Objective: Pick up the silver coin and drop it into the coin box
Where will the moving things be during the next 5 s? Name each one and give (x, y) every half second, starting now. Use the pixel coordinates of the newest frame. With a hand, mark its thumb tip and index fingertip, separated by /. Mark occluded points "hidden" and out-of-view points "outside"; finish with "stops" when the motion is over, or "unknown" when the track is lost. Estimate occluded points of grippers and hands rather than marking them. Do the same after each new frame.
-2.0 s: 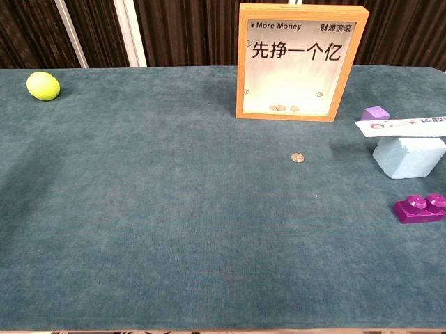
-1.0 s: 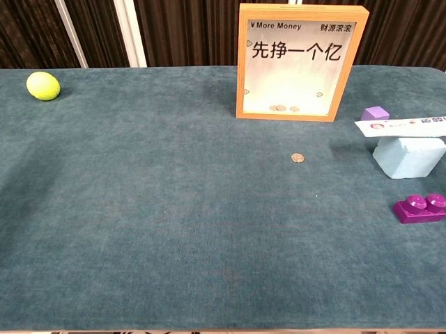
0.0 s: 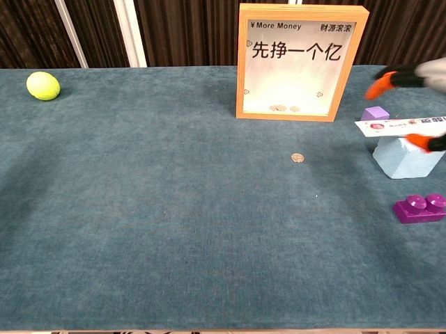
robot hand with orange fingertips: (407, 137)/(367, 97) (334, 148)/(307, 118) (330, 154)/(311, 136) (328, 151)/(315, 138) (318, 155)/(307, 143) (312, 161)/(302, 149) (309, 165)/(298, 153) (308, 166)/(297, 156) stops

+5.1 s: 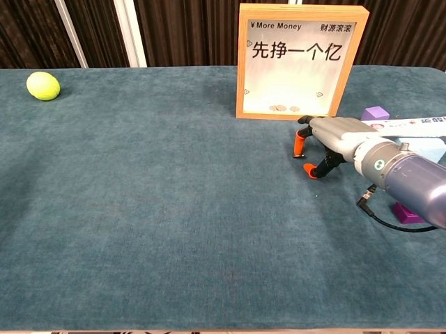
silver coin: (299, 157) (299, 157) (306, 161) (305, 135) (320, 40) hidden hidden hidden hidden hidden (310, 2)
robot hand with orange fingertips: (305, 166)/(297, 156) (305, 165)/(297, 155) (305, 165)/(304, 160) (304, 139)/(303, 135) (317, 46)/(317, 38) outside outside (305, 0)/(306, 0) outside outside (311, 0)/(311, 0)

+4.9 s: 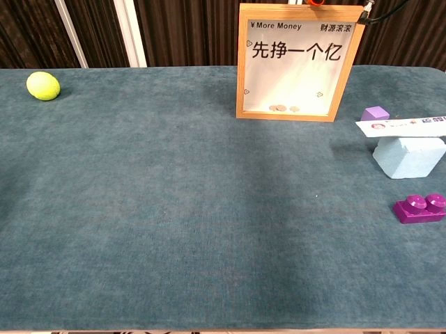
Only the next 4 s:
silver coin: (309, 1) (310, 2) (311, 4) (311, 5) (284, 104) (256, 107) stops
small coin: (294, 109) (294, 109) (294, 109) (294, 109) (295, 109) (303, 109) stops
robot hand with orange fingertips: (311, 0)/(311, 0) (311, 1)/(311, 0) (311, 3)/(310, 0) (311, 3)/(310, 0) (310, 1)/(308, 0) outside (373, 0)/(362, 0) (406, 29)/(392, 0) outside

